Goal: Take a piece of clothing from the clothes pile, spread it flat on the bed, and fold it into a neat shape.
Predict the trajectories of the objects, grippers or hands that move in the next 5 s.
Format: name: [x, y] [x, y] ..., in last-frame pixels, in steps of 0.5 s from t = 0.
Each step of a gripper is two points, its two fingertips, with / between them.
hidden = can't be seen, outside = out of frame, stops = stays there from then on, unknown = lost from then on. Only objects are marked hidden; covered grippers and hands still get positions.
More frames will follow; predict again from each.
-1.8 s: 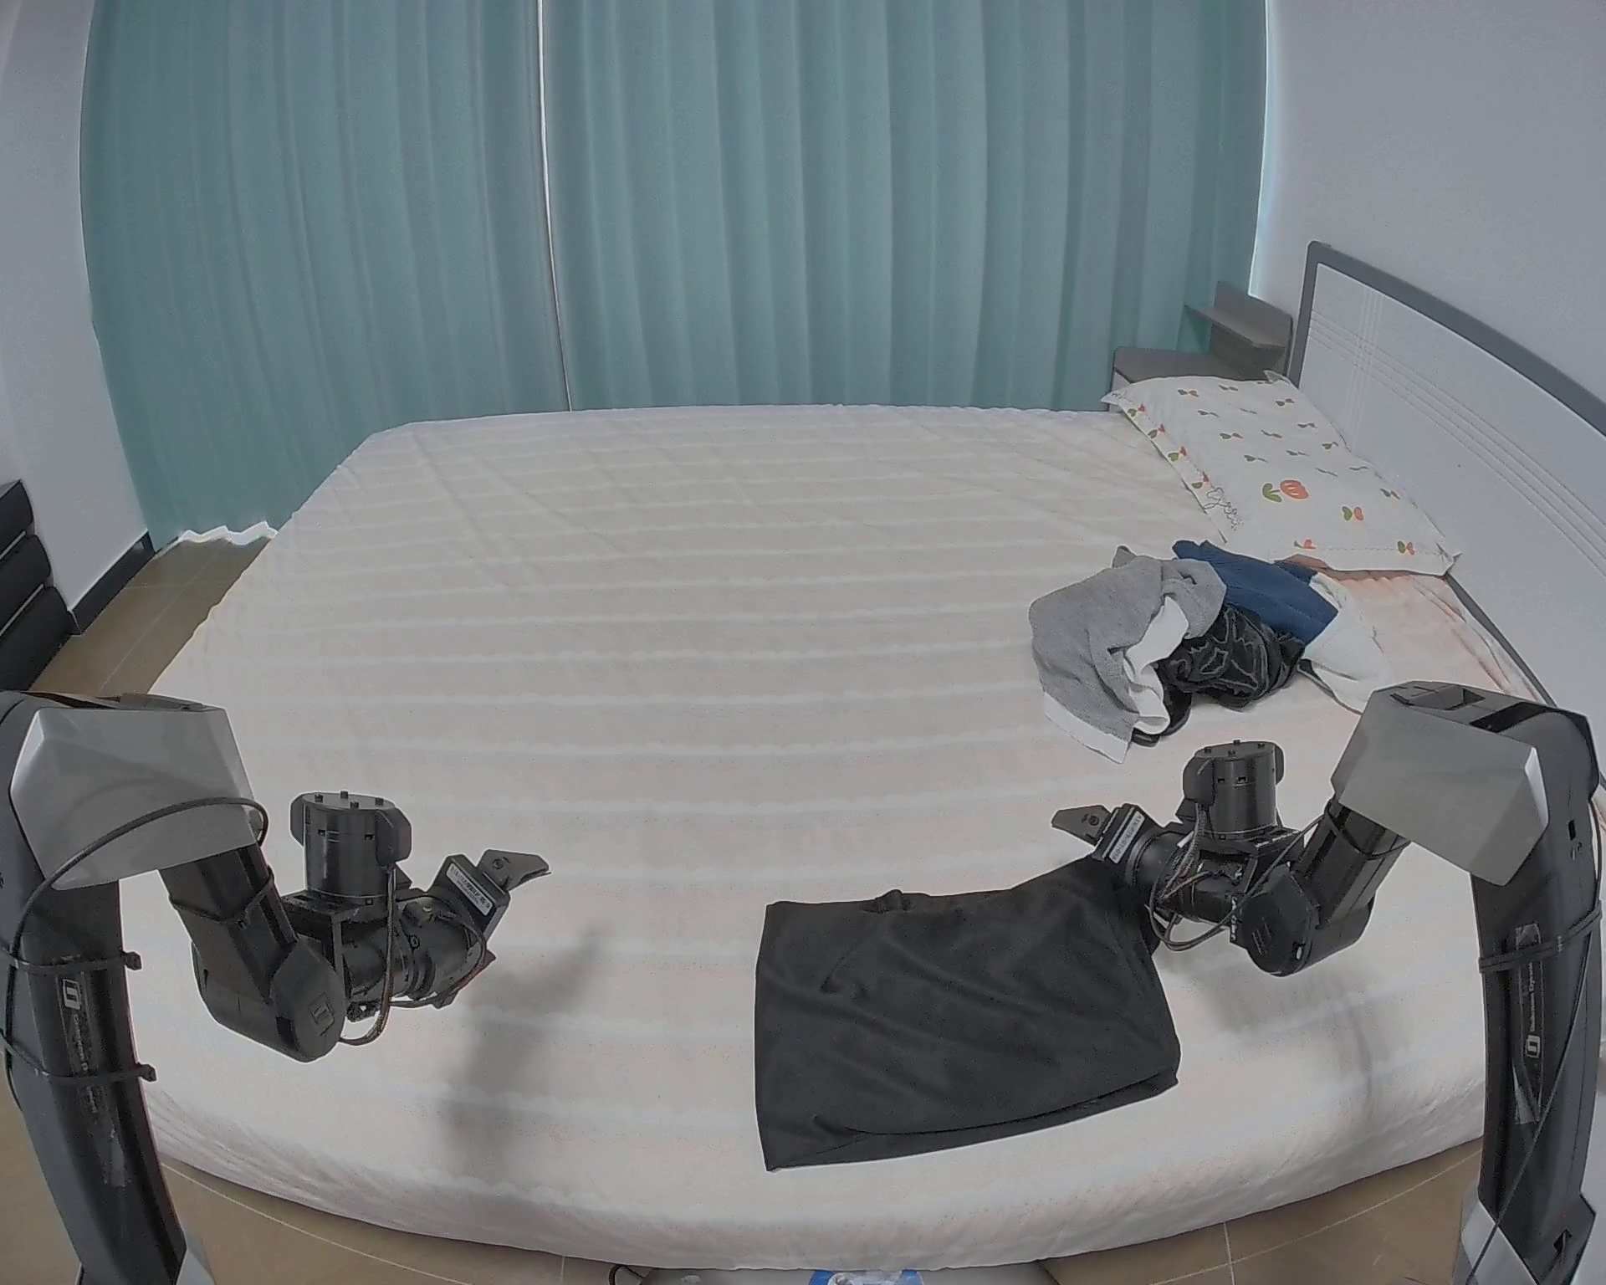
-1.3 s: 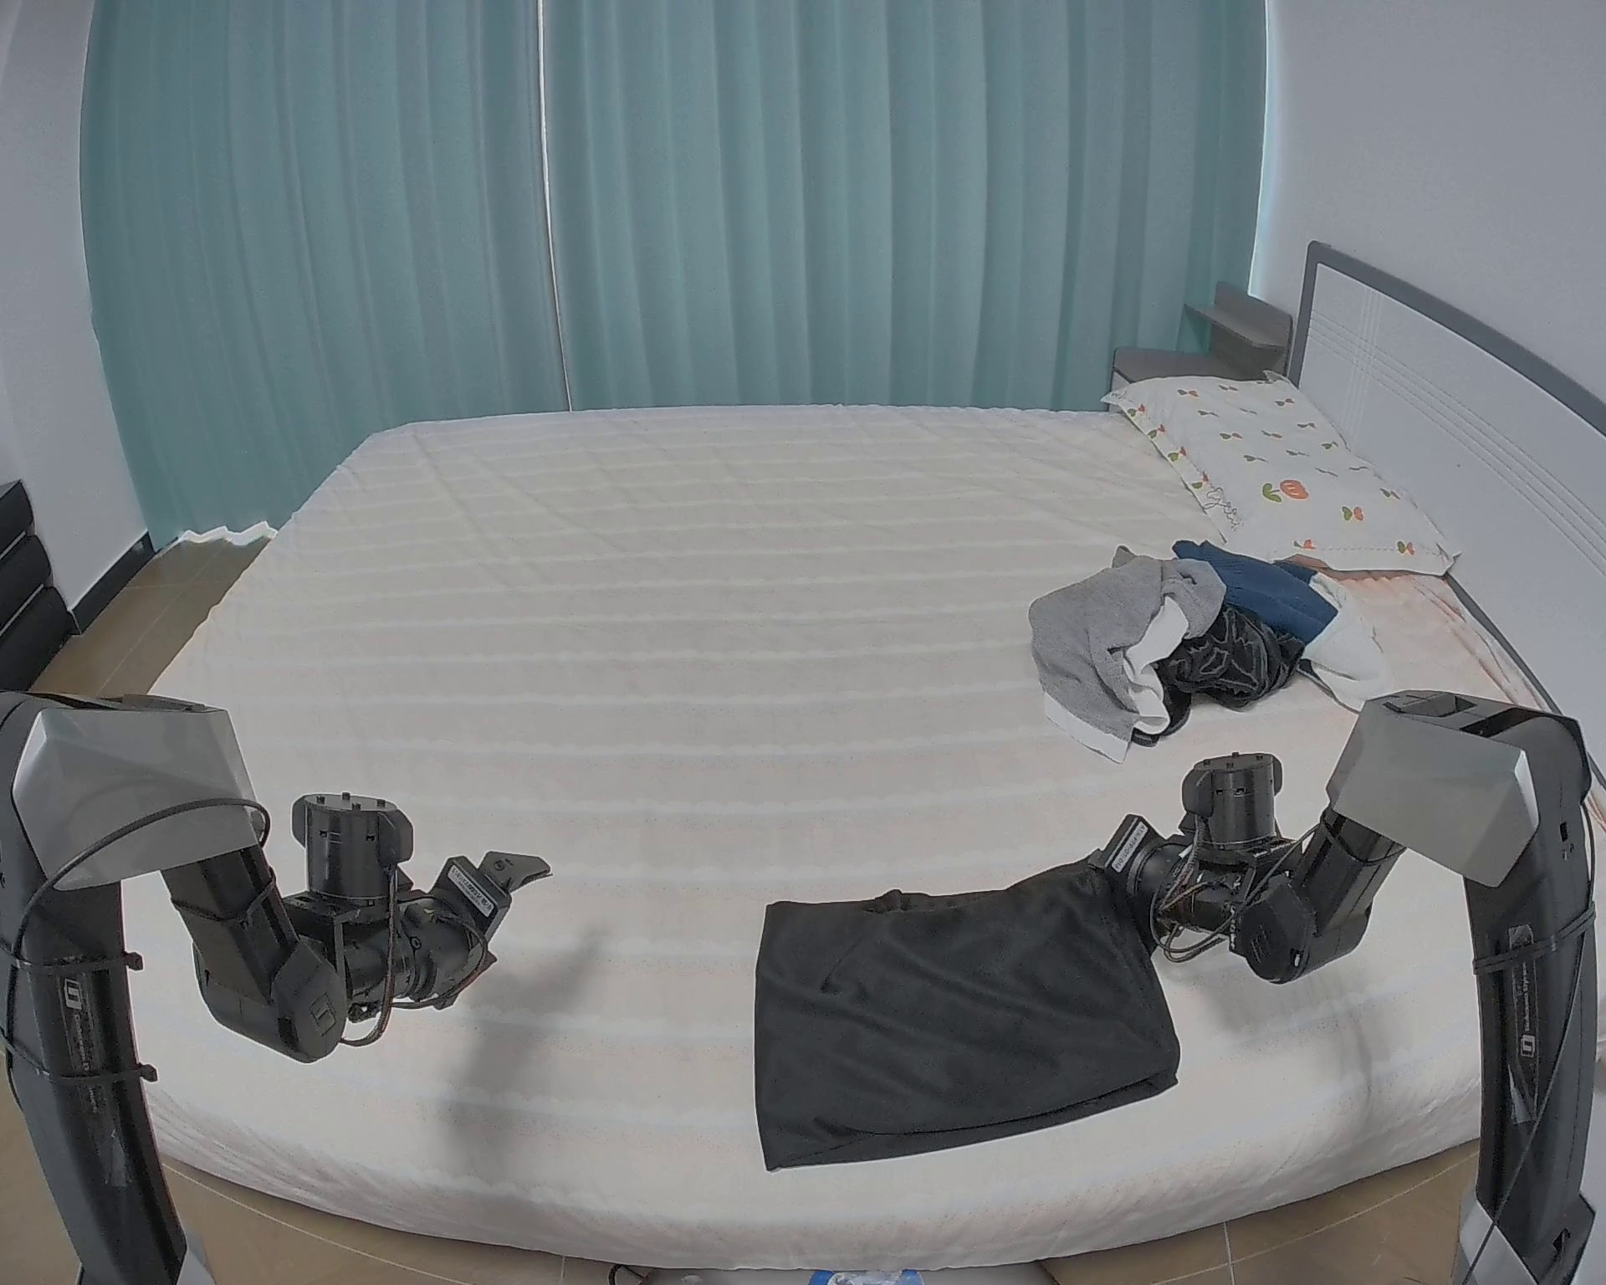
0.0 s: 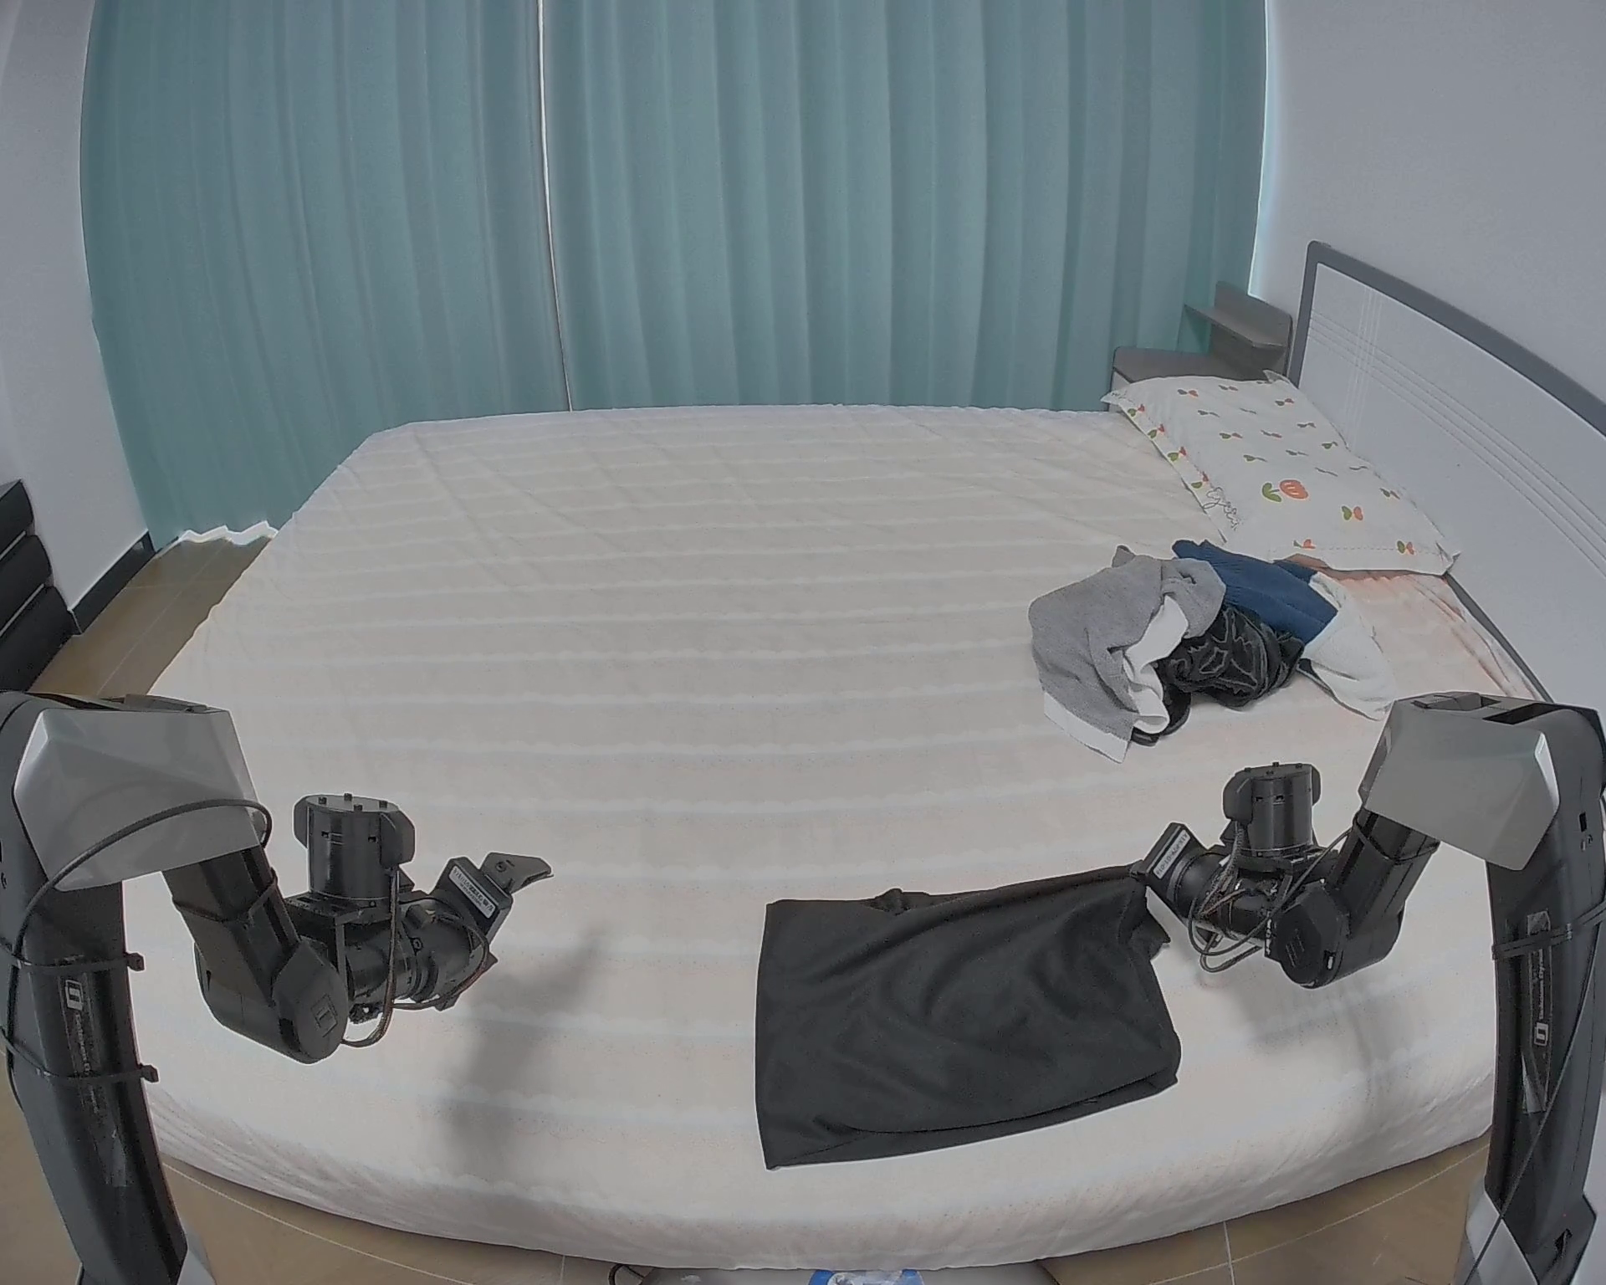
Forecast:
black garment: [964, 1014] [962, 1005] [958, 976] [958, 957] [962, 956] [967, 965] [971, 987] stops
robot's right gripper: [1140, 861]/[1144, 866] [1121, 846]/[1179, 904] [1124, 935]/[1187, 975] [1129, 963]/[1152, 976] [1167, 981]/[1171, 983] [1142, 946]/[1199, 978] [1138, 838]/[1189, 890] [1099, 805]/[1151, 856] [1127, 827]/[1130, 829] [1143, 822]/[1146, 825] [1154, 823]/[1157, 826]

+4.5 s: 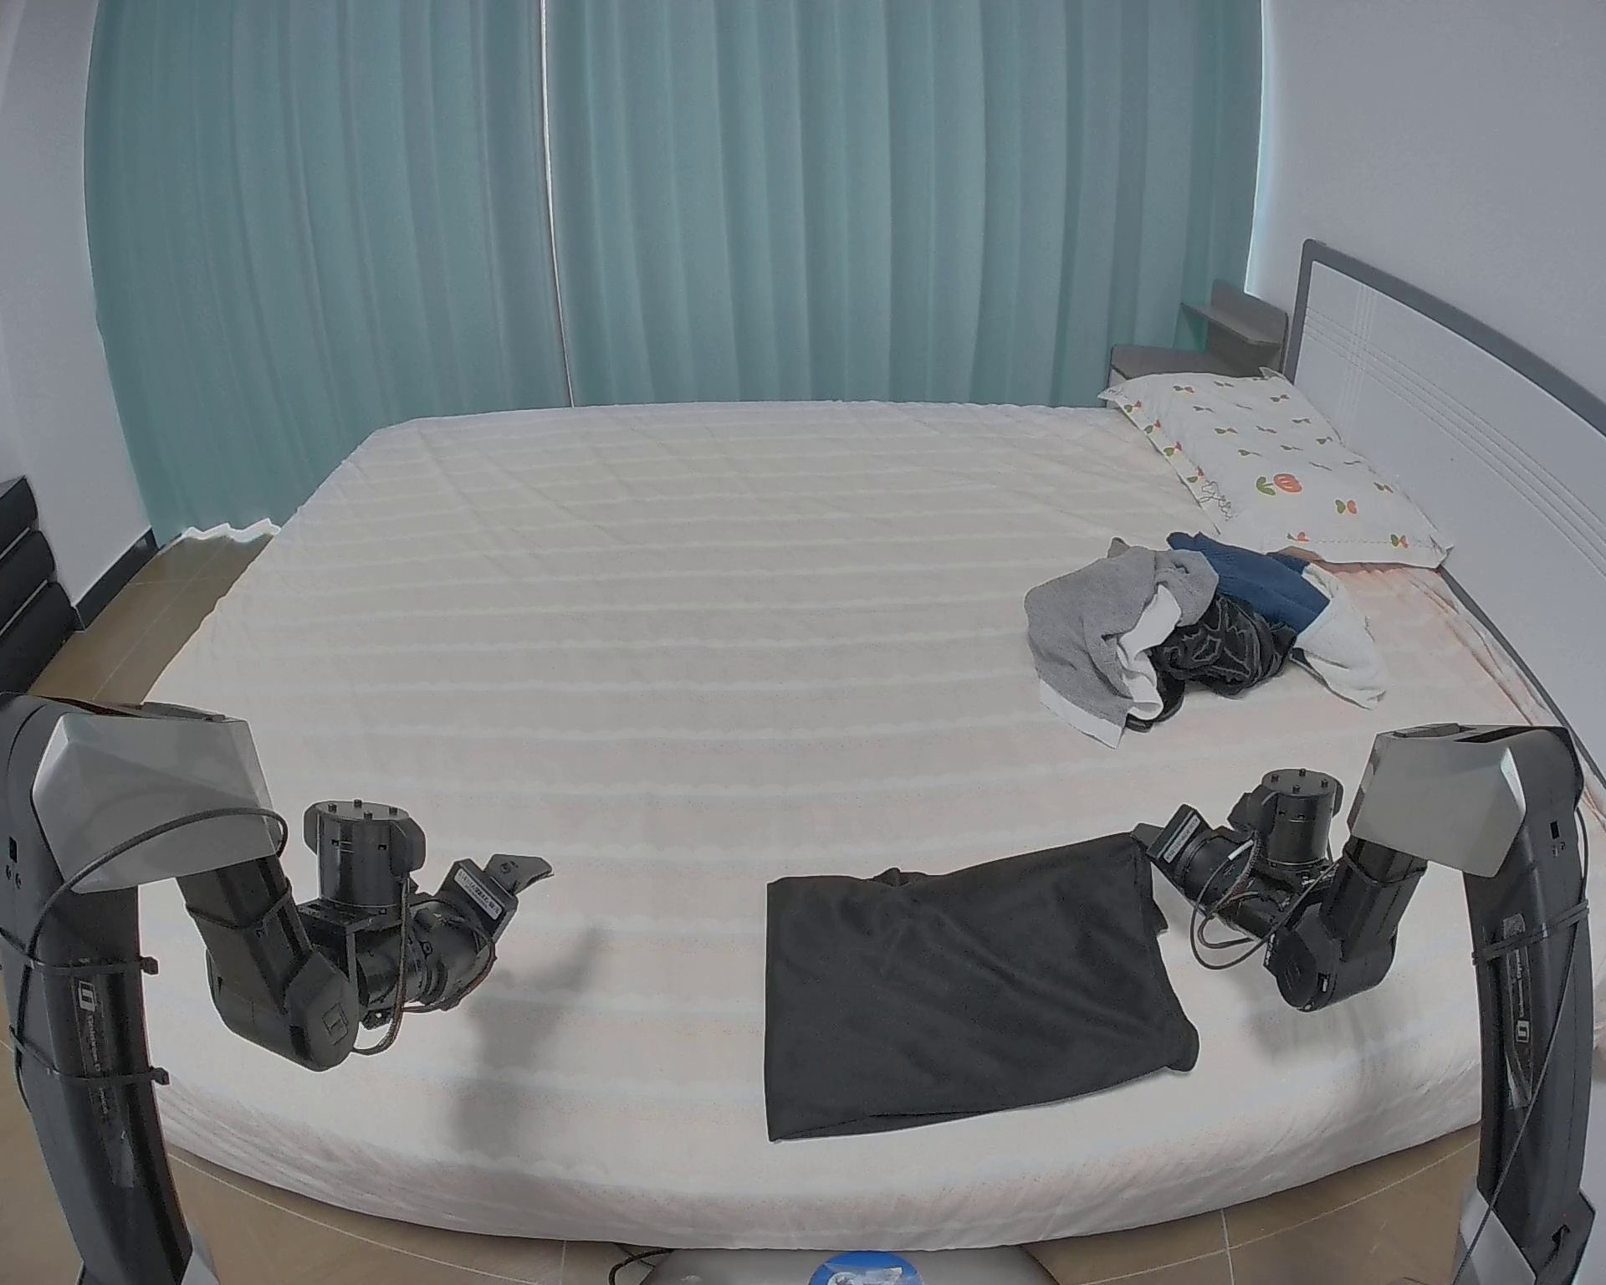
black garment: [971, 991] [971, 991] [971, 990] [971, 989] [970, 970] [969, 950] [969, 931] [971, 931] [971, 929] [890, 931] [815, 936]
robot's right gripper: [1143, 822]/[1146, 825] [1154, 823]/[1157, 826] [1139, 810]/[1172, 848] [1139, 888]/[1187, 933] [1136, 947]/[1190, 976] [1163, 980]/[1167, 981] [1171, 980]/[1175, 981] [1159, 968]/[1196, 979] [1195, 861]/[1234, 929] [1204, 839]/[1235, 911] [1198, 866]/[1231, 936]

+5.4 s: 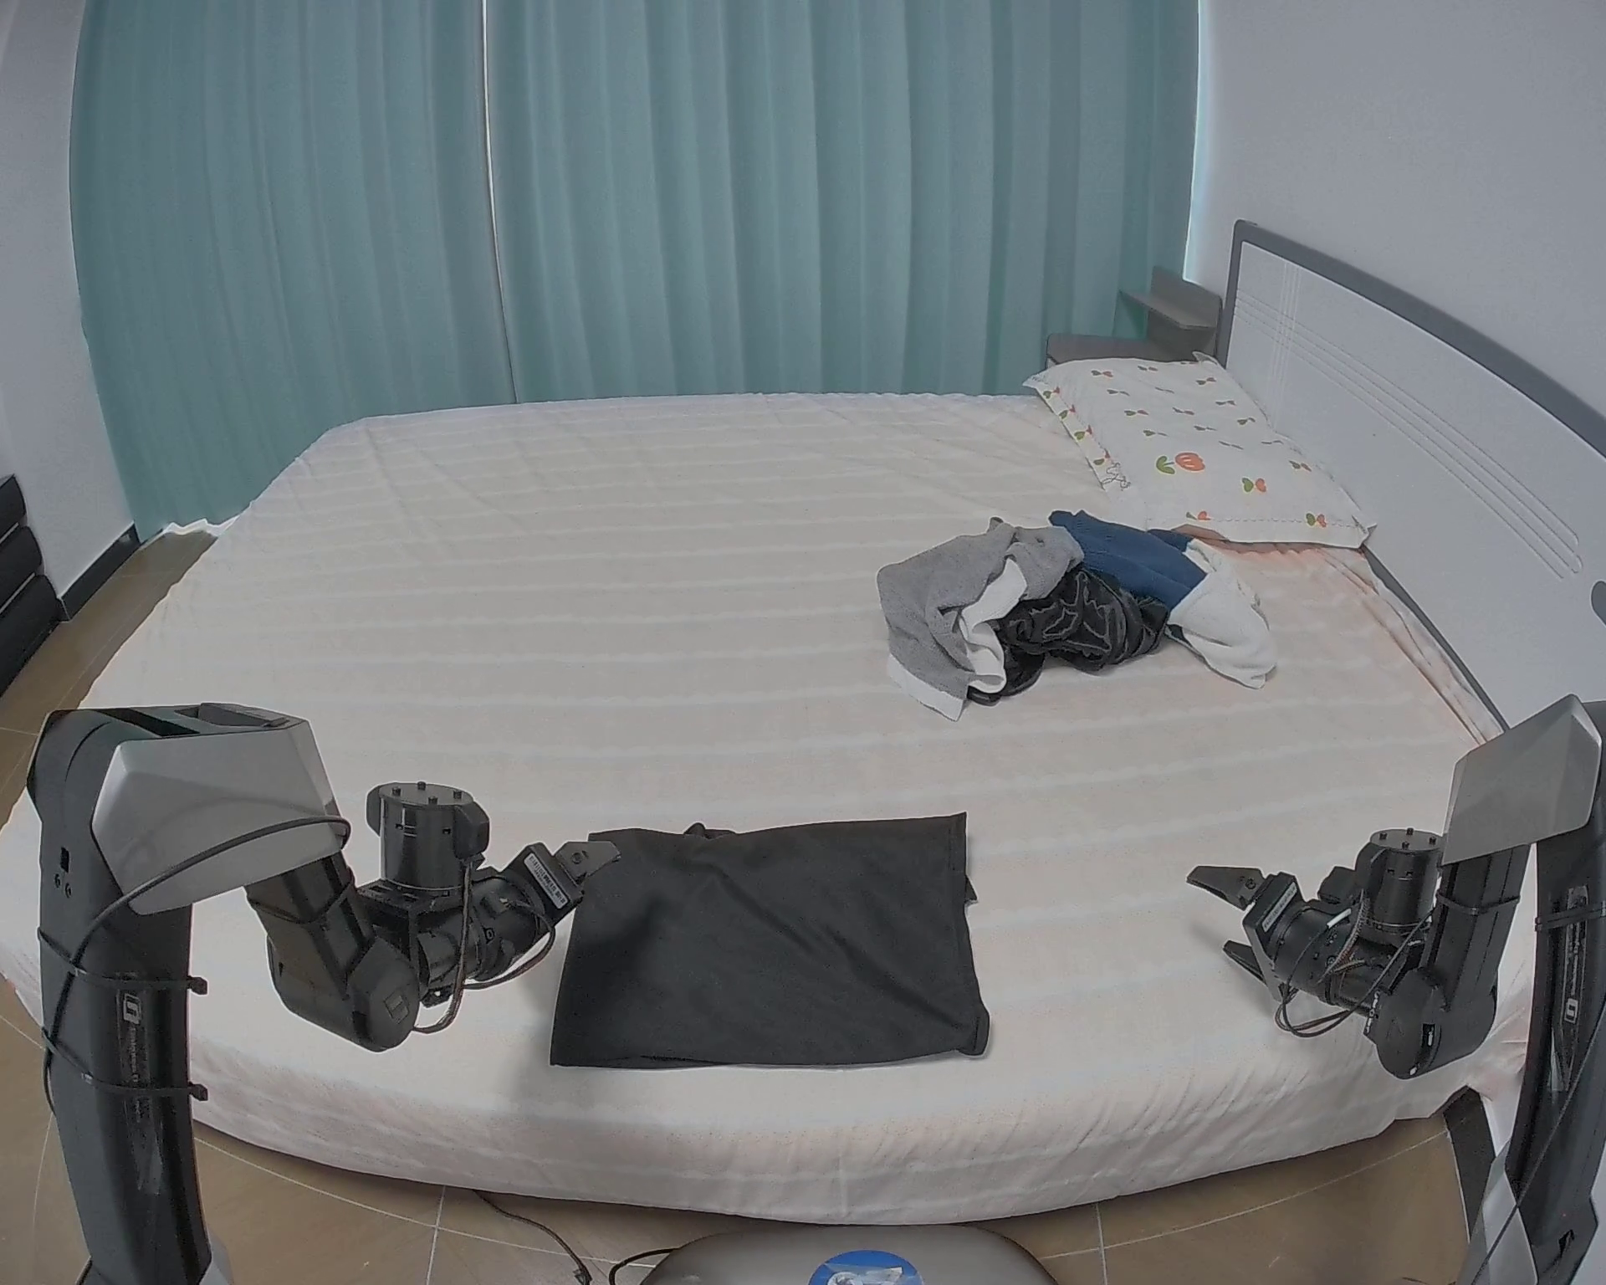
robot's left gripper: [543, 918]/[613, 852] [547, 934]/[626, 884] [553, 942]/[634, 895] [561, 938]/[643, 892] [571, 935]/[637, 899] [596, 915]/[601, 912] [593, 913]/[598, 910] [584, 911]/[589, 909] [576, 914]/[581, 911] stops

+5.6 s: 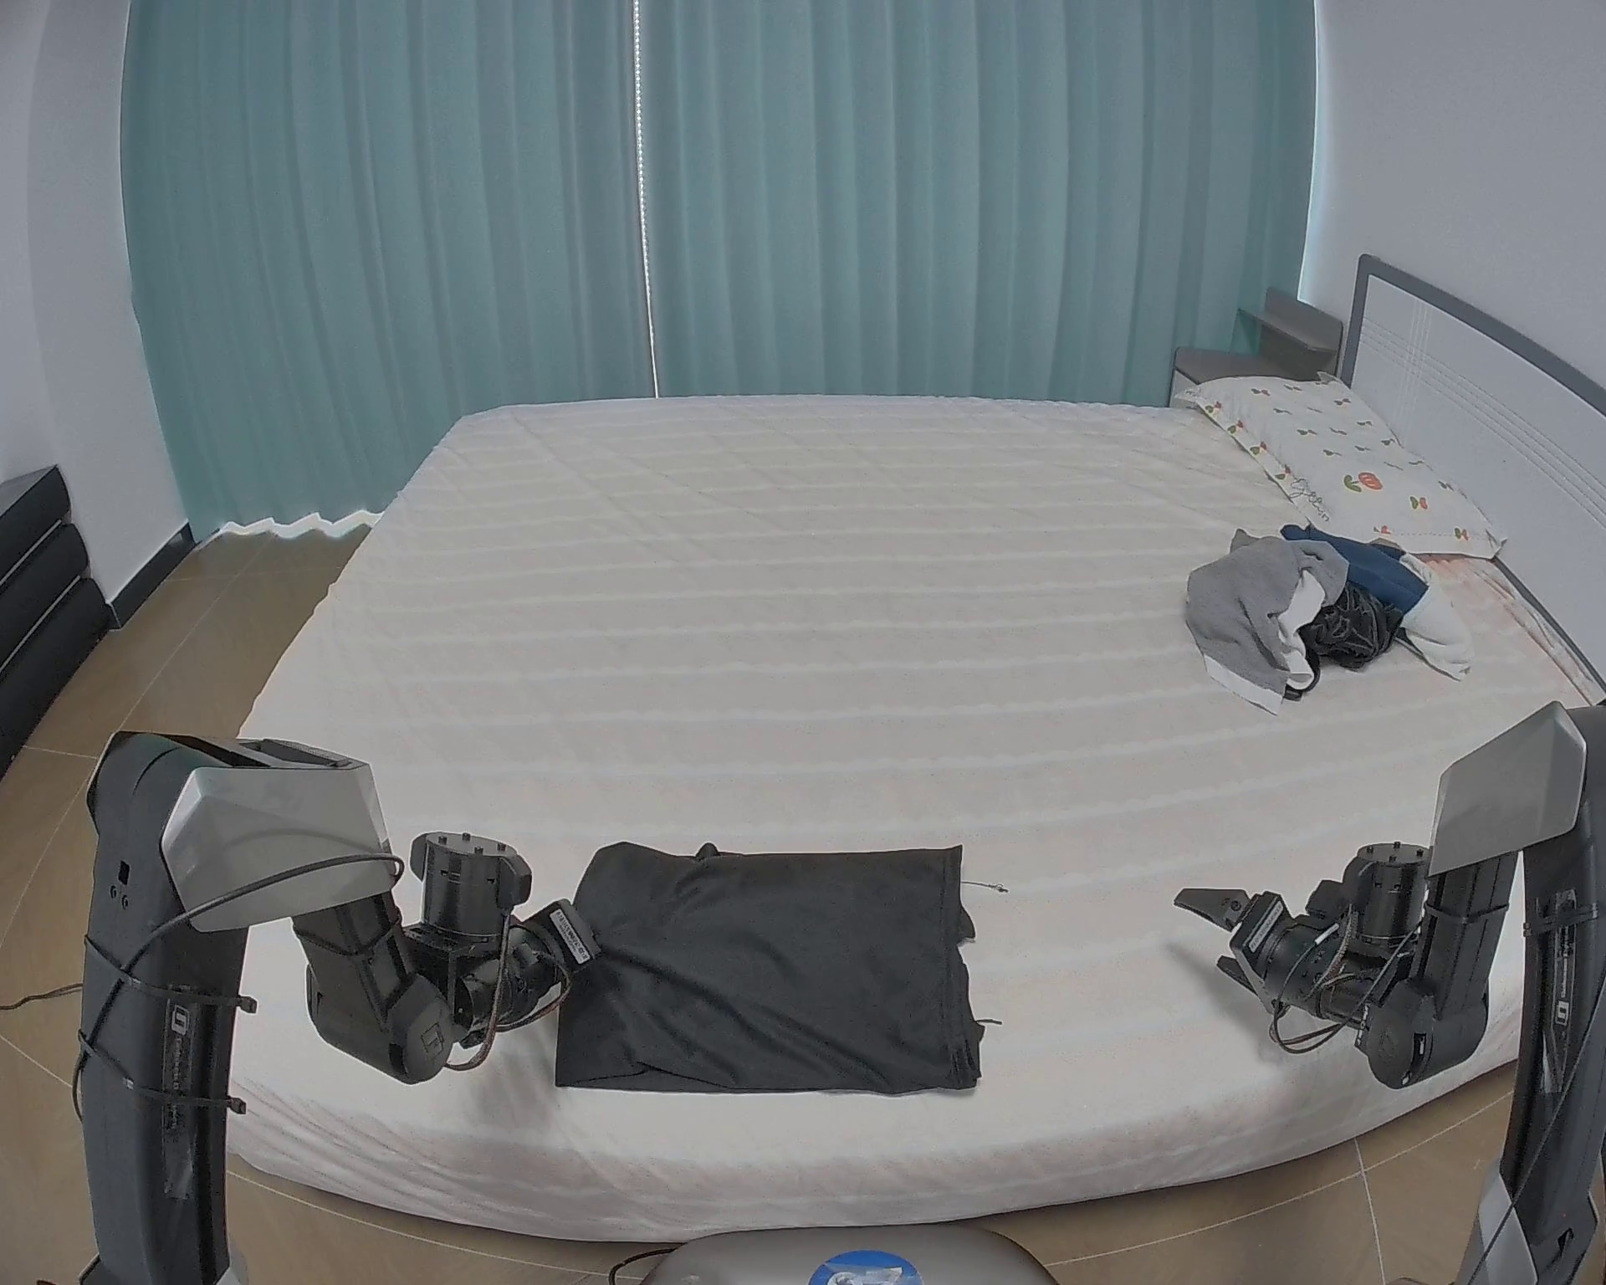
robot's left gripper: [563, 940]/[583, 928] [528, 944]/[604, 886] [477, 875]/[547, 807] [397, 771]/[479, 707] [240, 672]/[336, 617] [62, 735]/[156, 725] outside/[80, 1023] [55, 1057]/[162, 1107] [80, 1071]/[195, 1136] [80, 1072]/[195, 1136] unknown
robot's right gripper: [1185, 890]/[1225, 953] [1185, 891]/[1225, 954] [1201, 871]/[1242, 935] [1262, 763]/[1317, 817] [1398, 769]/[1467, 784] [1529, 921]/[1600, 862] [1514, 1063]/outside [1524, 1064]/outside [1492, 1098]/[1582, 1035] [1492, 1097]/[1581, 1034] unknown

